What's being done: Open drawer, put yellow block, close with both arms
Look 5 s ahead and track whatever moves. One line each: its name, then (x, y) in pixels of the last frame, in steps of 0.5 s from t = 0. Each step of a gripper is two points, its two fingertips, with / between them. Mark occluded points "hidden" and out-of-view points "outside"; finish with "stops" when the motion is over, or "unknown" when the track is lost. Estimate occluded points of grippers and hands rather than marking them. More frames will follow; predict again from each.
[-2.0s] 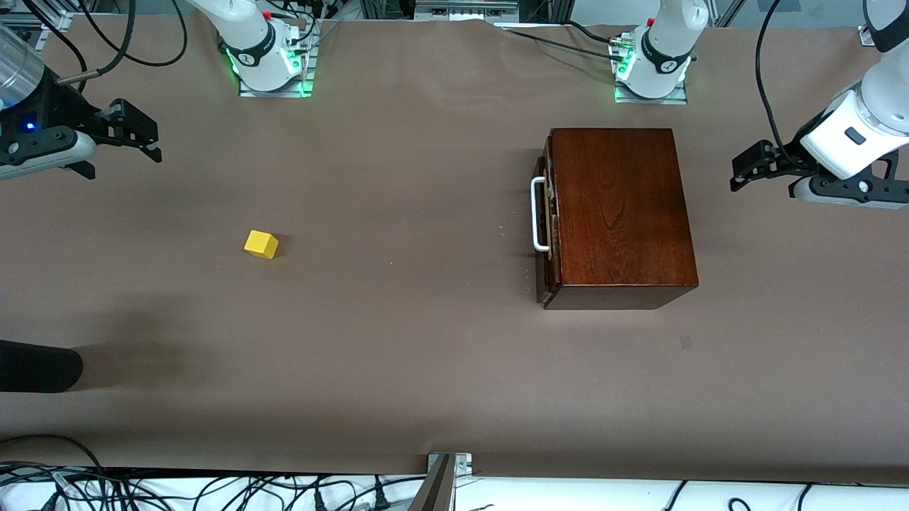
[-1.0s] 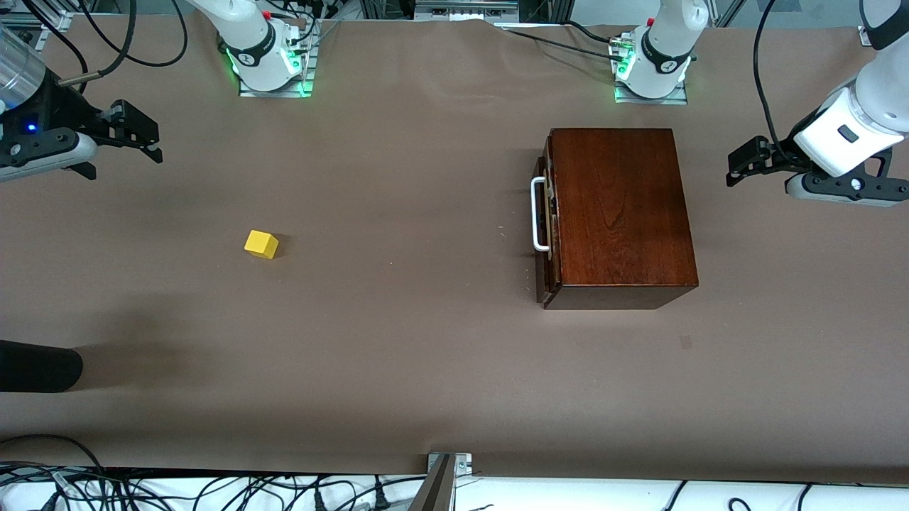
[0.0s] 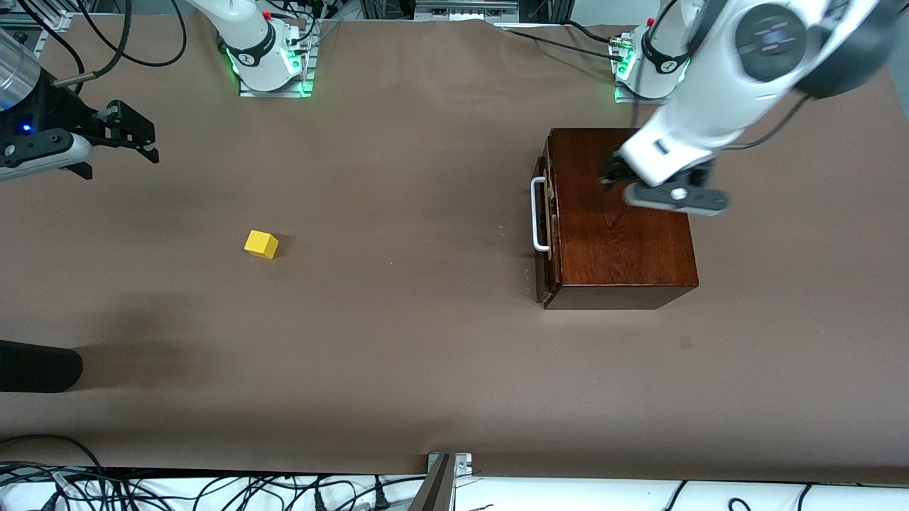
wooden drawer with white handle: (602, 217) (602, 217) (602, 217) (602, 217) (602, 217) (602, 217) (602, 217) (602, 217) (602, 217) (591, 217) (576, 217)
robot's left gripper: (611, 183)/(663, 191) (533, 212)/(580, 215) (517, 209)/(560, 209) (511, 207)/(552, 205) (508, 209)/(548, 207) (507, 213)/(546, 211) (513, 219)/(552, 216) (506, 219)/(544, 215) (503, 218)/(540, 214) (490, 217)/(528, 213) (458, 212)/(497, 210)
robot's right gripper: (94, 174)/(154, 159) (91, 174)/(152, 159) (92, 175)/(152, 161) (116, 194)/(173, 180) (155, 211)/(204, 203) (195, 229)/(238, 228) (219, 237)/(258, 238) (229, 242)/(266, 243) (237, 246)/(272, 246) (246, 247)/(267, 247) (237, 252)/(260, 251)

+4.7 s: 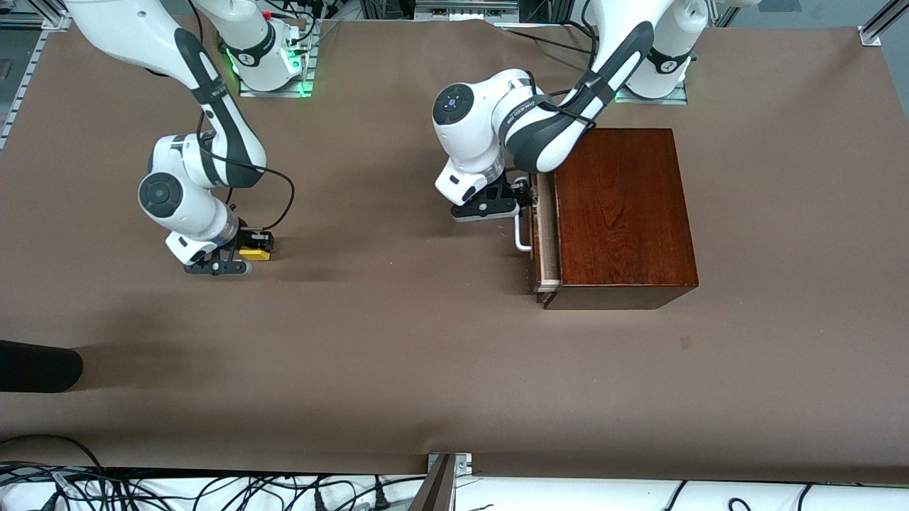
yellow block: (256, 247) (234, 252) (240, 253) (271, 249) (386, 213) (462, 186) (527, 163) (527, 171) (527, 178) (526, 185) (525, 189)
wooden drawer with white handle: (585, 217) (567, 217) stops
robot's left gripper: (478, 214)/(517, 210) (451, 214)/(490, 212) (447, 217)/(487, 214) (481, 203)/(527, 198) (607, 199)/(663, 196) (727, 197)/(786, 200) (744, 191)/(802, 195) (734, 191)/(793, 195) stops
robot's right gripper: (245, 249)/(266, 249) (221, 254)/(247, 252) (216, 260)/(244, 255) (254, 254)/(280, 246) (376, 218)/(398, 201) (498, 170)/(510, 150) (528, 172)/(531, 152) (530, 177)/(531, 158) (526, 190)/(527, 172) (527, 197)/(526, 179) (526, 202)/(526, 182)

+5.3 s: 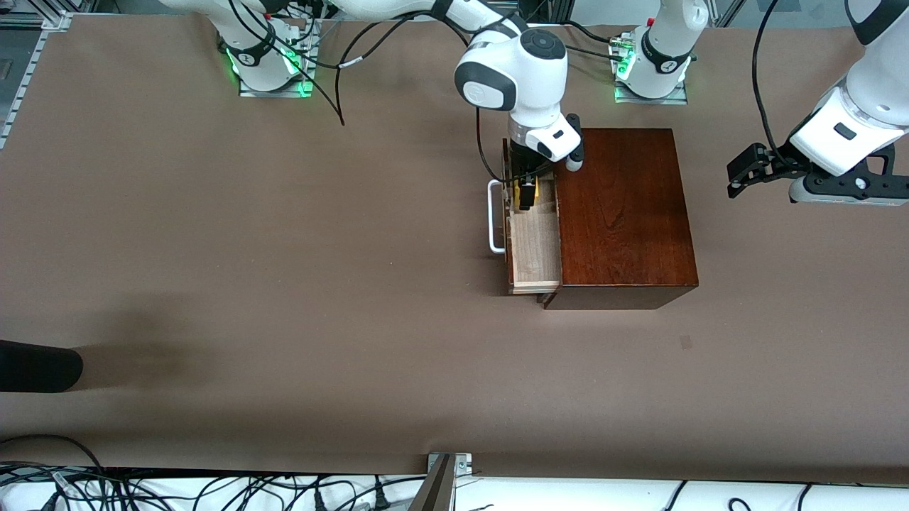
wooden drawer with white handle: (560, 217) (560, 217) (560, 217) (560, 217) (560, 217) (560, 217) (569, 217) (582, 217) (595, 217) (604, 217) (604, 217)
robot's left gripper: (734, 191)/(792, 195) (734, 191)/(792, 195) (658, 173)/(713, 189) (536, 131)/(570, 167) (490, 159)/(500, 201) (484, 183)/(481, 222) (503, 186)/(499, 225) (532, 186)/(529, 226) (536, 188)/(533, 228) (568, 182)/(577, 226) (661, 190)/(689, 237)
robot's right gripper: (525, 208)/(525, 177) (500, 209)/(511, 173) (339, 244)/(381, 201) (161, 186)/(220, 157) (137, 187)/(195, 171) (144, 186)/(200, 176) (140, 194)/(195, 184) (142, 198)/(197, 189) (146, 203)/(199, 194) stops

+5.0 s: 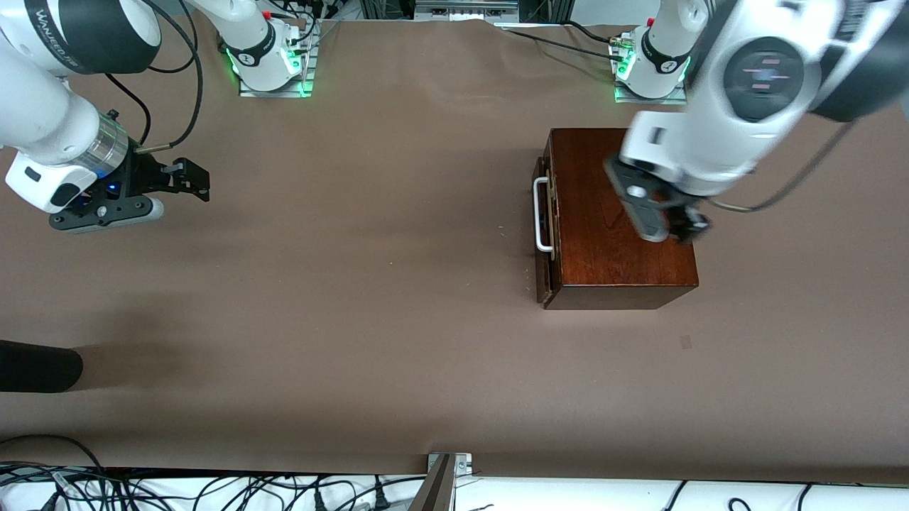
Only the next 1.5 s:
robot's left gripper: (651, 188)/(677, 234) (746, 200)/(798, 238) (774, 193)/(836, 201) (770, 188)/(827, 188)

